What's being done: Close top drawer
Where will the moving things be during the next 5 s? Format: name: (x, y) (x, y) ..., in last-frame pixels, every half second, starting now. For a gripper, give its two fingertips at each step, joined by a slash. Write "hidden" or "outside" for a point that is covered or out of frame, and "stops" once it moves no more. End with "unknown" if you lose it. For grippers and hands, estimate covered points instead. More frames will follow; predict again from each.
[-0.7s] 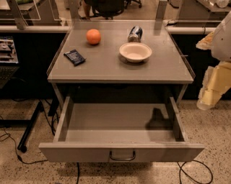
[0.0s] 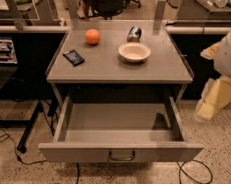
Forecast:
gray top drawer: (121, 129) (121, 129) (121, 129) (121, 129) (121, 129) (121, 129) (121, 129) (121, 129) (121, 125) (121, 120) (121, 114)
robot gripper: (201, 54)/(199, 119) (199, 84)/(186, 143) (197, 114)/(174, 167) (189, 124)/(174, 156) (181, 136)/(179, 141) (181, 143)/(180, 147) (184, 152)/(183, 155) (185, 157)/(185, 159) (181, 150)/(181, 152) (177, 143)/(177, 146) (171, 136)/(171, 139)

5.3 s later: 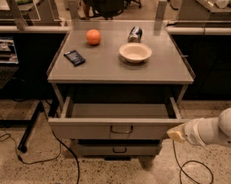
gray top drawer: (121, 111) (121, 109) (121, 106) (120, 102) (120, 100) (120, 98) (120, 96) (120, 95) stops
robot gripper: (167, 132)/(167, 134) (166, 129)/(166, 131) (164, 125)/(164, 127) (162, 120)/(162, 122) (158, 114)/(158, 117) (154, 112)/(154, 114) (153, 111)/(153, 114) (152, 109)/(152, 112) (151, 106)/(152, 108) (152, 110)/(152, 112) (153, 123)/(153, 125)

